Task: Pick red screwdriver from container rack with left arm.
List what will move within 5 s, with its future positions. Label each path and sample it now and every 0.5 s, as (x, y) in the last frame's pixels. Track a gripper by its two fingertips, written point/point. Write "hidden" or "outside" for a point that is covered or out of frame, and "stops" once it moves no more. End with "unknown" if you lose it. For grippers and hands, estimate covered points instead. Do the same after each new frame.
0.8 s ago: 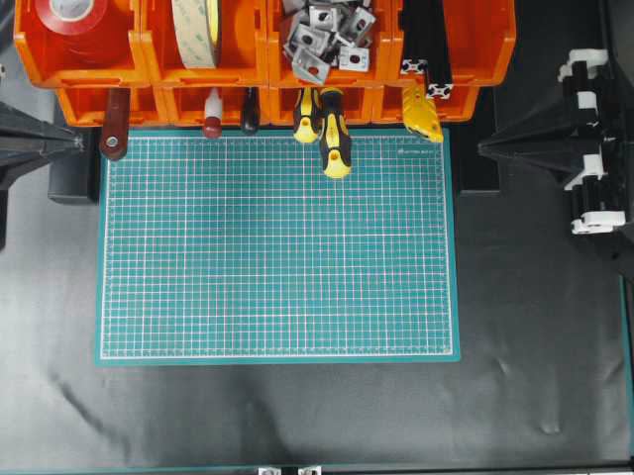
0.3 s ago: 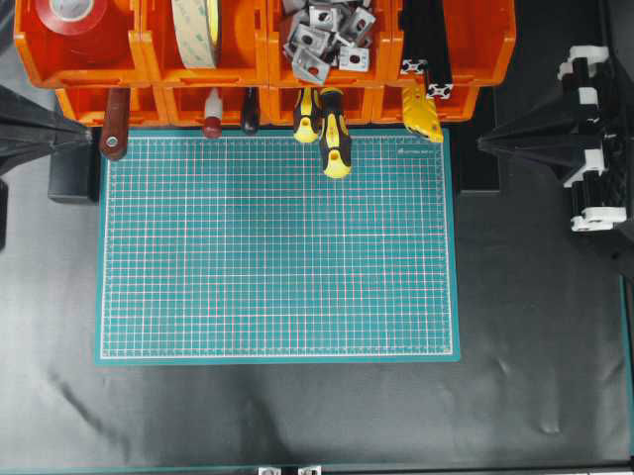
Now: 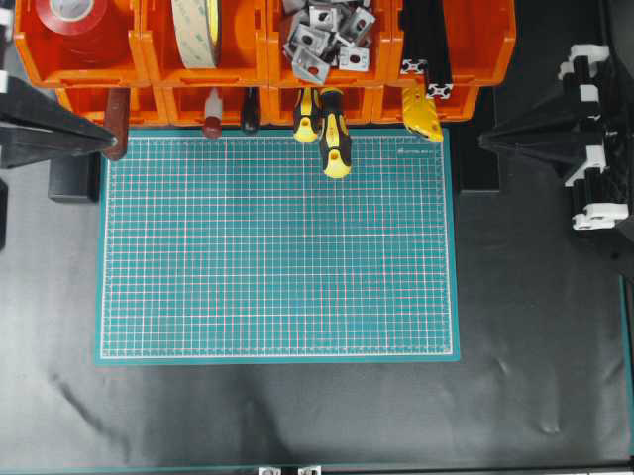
robot's left gripper: (112, 131)/(111, 140) (168, 168)/(166, 175) (206, 155)/(205, 161) (215, 156)/(215, 162) (223, 127)/(222, 166) (233, 102)/(231, 169) (224, 94)/(222, 159) (215, 97)/(213, 152) (221, 103)/(219, 153) (236, 100)/(236, 152) (235, 104)/(234, 148)
robot's right gripper: (488, 148)/(487, 136) (488, 142)/(487, 131) (487, 143)/(486, 132) (486, 146)/(485, 135) (492, 153)/(491, 142) (495, 156)/(494, 145) stops

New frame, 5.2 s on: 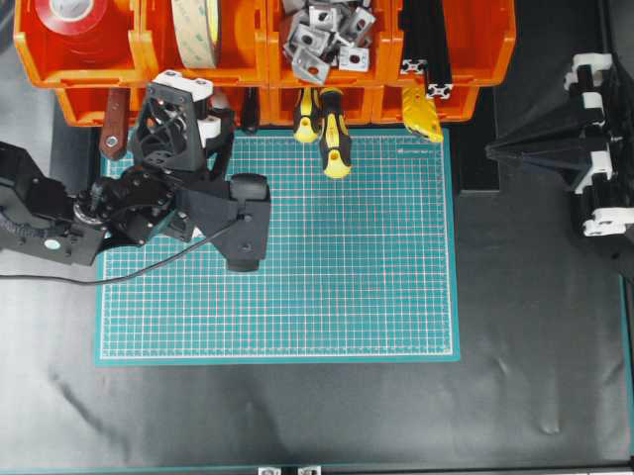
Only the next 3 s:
red and white screwdriver: (218, 87) (236, 119) (255, 161) (273, 204) (292, 246) (296, 244) (280, 231)
robot's left gripper: (234, 111)/(233, 136) (244, 151)/(241, 176) (233, 304)/(227, 326) (283, 363)/(272, 378) (288, 287)/(276, 303) (295, 279)/(284, 296) (288, 256)/(266, 315)
robot's right gripper: (495, 158)/(494, 147) (498, 158)/(498, 147) (500, 157)/(499, 146) (507, 160)/(506, 150) (513, 158)/(511, 148) stops

